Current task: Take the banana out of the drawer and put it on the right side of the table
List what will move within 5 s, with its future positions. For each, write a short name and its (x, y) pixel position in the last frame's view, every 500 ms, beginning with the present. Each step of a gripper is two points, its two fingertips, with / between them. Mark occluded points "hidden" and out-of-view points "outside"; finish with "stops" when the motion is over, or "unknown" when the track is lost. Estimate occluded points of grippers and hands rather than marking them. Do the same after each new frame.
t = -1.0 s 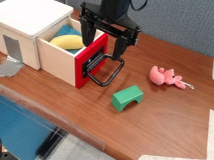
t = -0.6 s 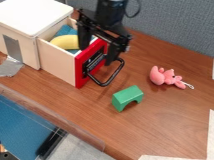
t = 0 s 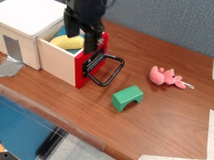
yellow toy banana: (71, 42) (71, 42) (71, 42) (71, 42) (71, 42) (72, 43) (73, 43) (77, 37) (84, 25) (100, 47) (123, 80)
black robot gripper: (72, 37)/(88, 54) (76, 25)/(84, 43) (74, 24)/(81, 41) (74, 27)/(80, 44) (73, 31)/(79, 47) (71, 35)/(76, 50) (69, 40)/(73, 52) (73, 35)/(76, 46) (80, 24)/(83, 34) (96, 46)/(98, 57) (119, 78)/(120, 90)

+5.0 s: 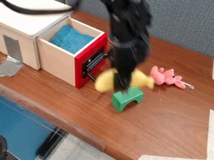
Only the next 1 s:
yellow toy banana: (123, 80) (140, 109) (153, 127)
black robot gripper: (119, 78)/(120, 90) (137, 106)/(136, 119) (151, 123)/(149, 136)

